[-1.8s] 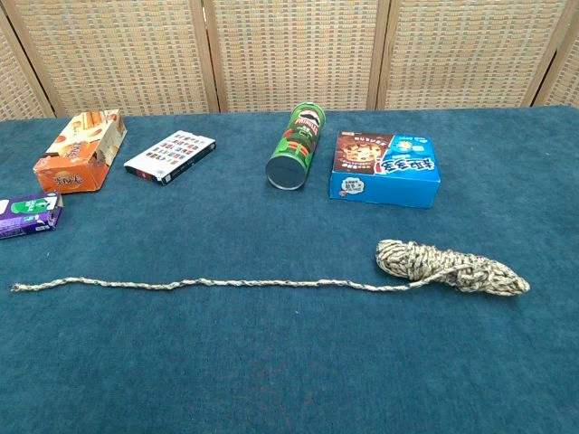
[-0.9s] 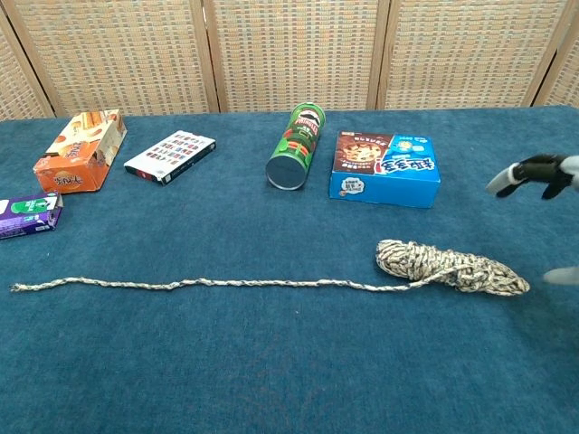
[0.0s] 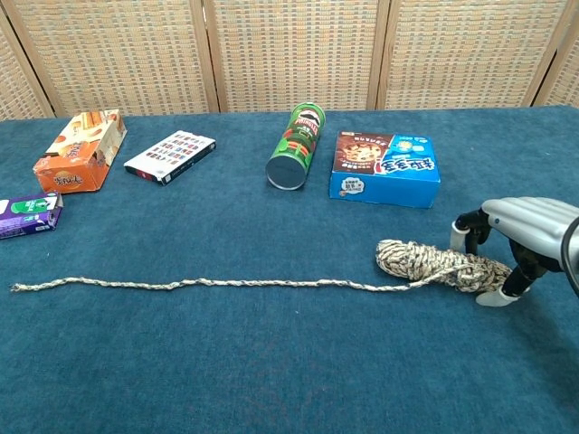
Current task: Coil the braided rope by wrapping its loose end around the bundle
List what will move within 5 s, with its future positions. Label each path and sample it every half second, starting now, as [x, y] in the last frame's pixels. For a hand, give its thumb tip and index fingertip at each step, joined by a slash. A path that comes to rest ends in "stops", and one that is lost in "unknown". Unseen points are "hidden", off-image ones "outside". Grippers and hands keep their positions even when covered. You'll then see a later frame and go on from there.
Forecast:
braided rope bundle: [432, 268] [416, 256] [384, 210] [370, 194] [369, 196] [368, 195] [371, 193] [364, 180] [324, 160] [294, 193] [290, 219]
left robot hand: outside outside outside [56, 280]/[71, 248] [70, 282]/[82, 259] [81, 287]/[91, 272] [86, 285]/[89, 278] [66, 259]/[69, 253] outside outside outside
right robot hand: [478, 300]/[455, 250] [453, 278]/[446, 242] [420, 231]/[414, 193] [406, 216]/[400, 177] [405, 217]/[398, 178] [404, 216]/[398, 177] [407, 213]/[401, 175] [401, 201]/[394, 161] [362, 178]/[353, 140] [329, 211]/[316, 174] [329, 233]/[310, 197]

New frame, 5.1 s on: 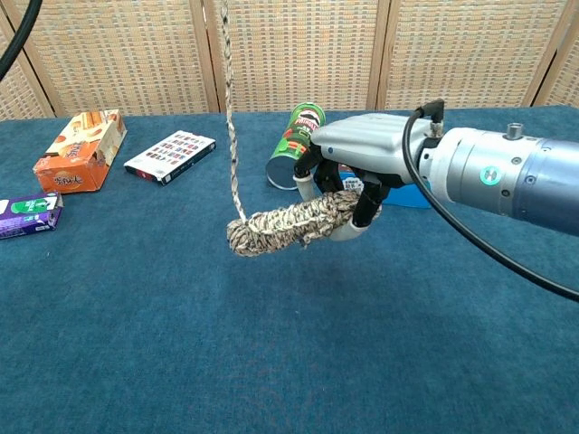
braided rope bundle: [290, 223] [274, 216] [262, 135] [261, 87] [277, 87] [278, 119] [259, 175] [238, 201] [210, 166] [192, 114] [201, 83]
left robot hand: outside outside outside [96, 21]/[96, 14] [100, 52]/[102, 45] outside outside outside outside [175, 27]/[174, 20] [176, 72]/[176, 63]
right robot hand: [330, 237]/[310, 202] [320, 238]/[299, 194] [301, 164]/[294, 118] [292, 117]/[297, 73] [299, 110]/[312, 74] [299, 141]/[307, 106] [285, 199]/[282, 161] [274, 227]/[266, 184] [249, 197]/[243, 149] [223, 145]/[227, 101] [220, 107]/[235, 75]

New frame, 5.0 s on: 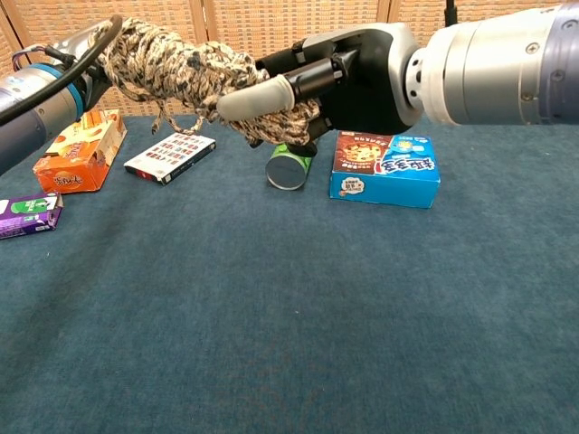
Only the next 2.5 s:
braided rope bundle: [201, 83] [210, 71] [216, 56] [210, 55] [229, 54] [259, 59]
left robot hand: [176, 72]/[176, 63] [176, 83]/[176, 75] [185, 94]/[183, 87] [202, 129]/[176, 59] [94, 97]/[80, 0] outside
right robot hand: [220, 107]/[235, 75] [225, 91]/[241, 62] [227, 70]/[244, 49] [221, 70]/[240, 47] [241, 71]/[256, 46] [275, 79]/[285, 43]

